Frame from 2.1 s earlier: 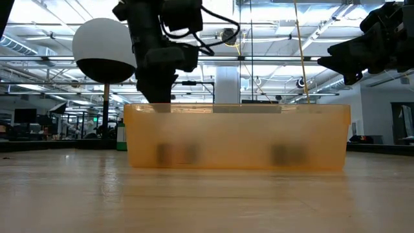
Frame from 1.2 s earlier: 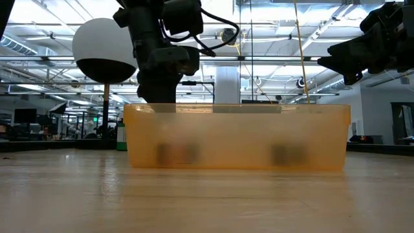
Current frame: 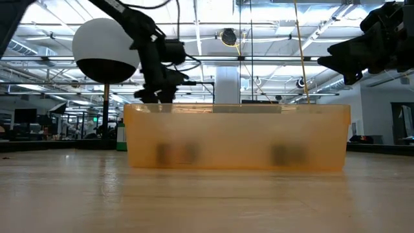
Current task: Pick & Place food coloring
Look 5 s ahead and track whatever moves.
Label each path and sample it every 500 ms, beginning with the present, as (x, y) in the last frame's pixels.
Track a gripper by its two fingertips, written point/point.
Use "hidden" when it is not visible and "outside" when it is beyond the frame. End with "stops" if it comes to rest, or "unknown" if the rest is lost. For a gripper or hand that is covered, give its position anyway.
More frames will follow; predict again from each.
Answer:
blue-capped food coloring bottle: hidden hidden hidden (202, 67) (215, 100) (214, 122) stops
robot's left gripper: (161, 119)/(172, 117) (162, 132)/(169, 133) (166, 130)/(169, 131) (208, 55)/(209, 52) (216, 103)/(216, 103) (213, 125)/(213, 126) (194, 81)/(198, 84) (133, 86)/(141, 89) (120, 110)/(131, 110) (119, 130)/(129, 131) (122, 134)/(130, 135)

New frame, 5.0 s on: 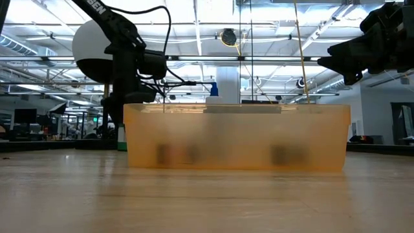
green-capped food coloring bottle: (123, 131) hidden (222, 41) (225, 82) (226, 119) stops
robot's left gripper: (122, 134)/(130, 135) (136, 111)/(139, 110) (199, 30)/(202, 23) (222, 89)/(223, 87) (225, 130)/(226, 130) (230, 100)/(236, 88) outside outside (156, 24)/(152, 6) (107, 13)/outside (107, 39)/(100, 20)

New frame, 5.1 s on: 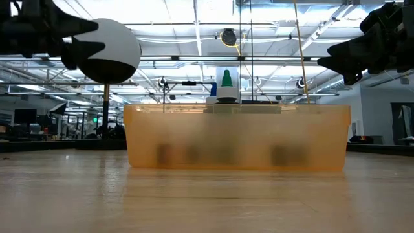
purple food coloring bottle: hidden hidden hidden hidden hidden hidden hidden hidden hidden (393, 151) (381, 150)
robot's left gripper: (108, 45)/(101, 26) (108, 67)/(101, 53) (111, 70)/(103, 55) (111, 67)/(104, 47) stops
robot's right gripper: (325, 55)/(318, 64) (325, 55)/(318, 64) (325, 55)/(318, 64) (325, 54)/(318, 63) (327, 32)/(319, 46) (328, 18)/(320, 36) (391, 18)/(398, 36) outside outside outside (400, 99)/(395, 98)

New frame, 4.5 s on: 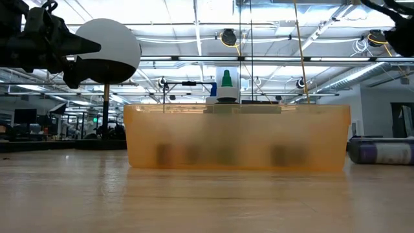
purple food coloring bottle: (393, 151) (381, 150) (365, 149) (356, 149) (355, 149) (355, 149) (356, 149) (353, 149) (351, 118) (327, 54) (302, 23)
robot's right gripper: outside (400, 99)/(395, 98) (395, 149)/(388, 141) (388, 136)/(383, 132) (337, 93)/(330, 91) (343, 116)/(334, 114) (355, 139)/(342, 136) (344, 155)/(332, 151) (330, 132)/(327, 132) (296, 18)/(296, 22) (293, 5)/(292, 9)

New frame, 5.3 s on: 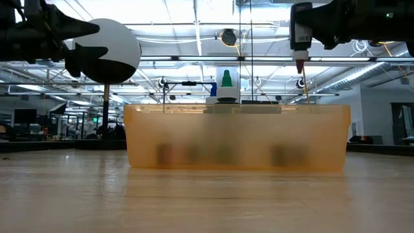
purple food coloring bottle: (301, 35) (304, 59) (292, 48) (258, 26) (233, 12) (231, 13) (230, 14) (229, 17) (213, 32) (187, 40) (182, 67)
robot's left gripper: (110, 49)/(102, 28) (111, 54)/(106, 37) (116, 64)/(116, 48) (146, 61)/(151, 49) (210, 37)/(217, 26) (243, 33)/(249, 20) (240, 20)/(246, 8) (242, 26)/(245, 22) (209, 62)/(210, 62) (179, 61)/(180, 60) (172, 88)/(172, 89)
robot's right gripper: (290, 16)/(290, 20) (292, 40)/(292, 43) (289, 32)/(288, 35) (249, 13)/(249, 16) outside outside outside outside (225, 0)/(224, 11) (204, 37)/(206, 43) (201, 42)/(200, 46)

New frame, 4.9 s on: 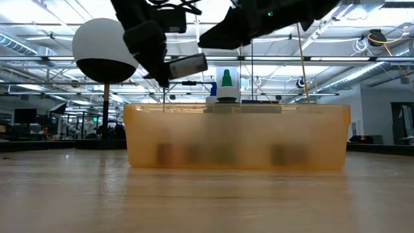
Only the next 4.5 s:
purple food coloring bottle: (181, 67) (185, 67) (185, 61) (185, 55) hidden hidden hidden hidden hidden hidden
robot's left gripper: (170, 86)/(170, 87) (178, 85)/(178, 85) (183, 81)/(182, 80) (179, 62)/(180, 55) (181, 11)/outside outside outside outside outside outside
robot's right gripper: (201, 39)/(201, 43) (202, 52)/(201, 56) (196, 56)/(196, 59) (197, 60)/(197, 60) (203, 10)/(205, 13) outside outside outside stops

